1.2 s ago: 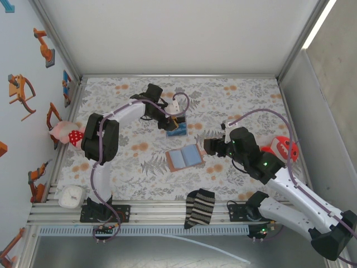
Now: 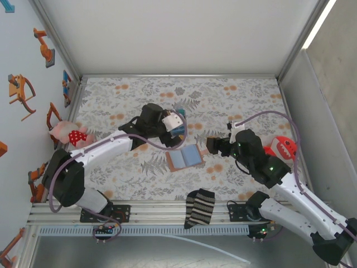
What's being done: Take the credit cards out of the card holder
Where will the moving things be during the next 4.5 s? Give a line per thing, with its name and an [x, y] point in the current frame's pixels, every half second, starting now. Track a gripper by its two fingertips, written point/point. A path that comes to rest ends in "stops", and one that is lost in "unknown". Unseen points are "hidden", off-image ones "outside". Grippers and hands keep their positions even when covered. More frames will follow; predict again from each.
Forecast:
robot's left gripper: [173, 118]/[181, 137] [150, 128]/[166, 141] [111, 129]/[133, 134] [90, 135]/[112, 133] [99, 130]/[119, 129] [98, 124]/[117, 123] stops
robot's right gripper: [209, 138]/[228, 135] [219, 138]/[241, 137] [242, 138]/[265, 144] [245, 131]/[267, 136] [251, 124]/[272, 130] [250, 124]/[270, 130] [247, 127]/[266, 131] [243, 124]/[261, 127] [239, 124]/[258, 125] [239, 124]/[257, 125]

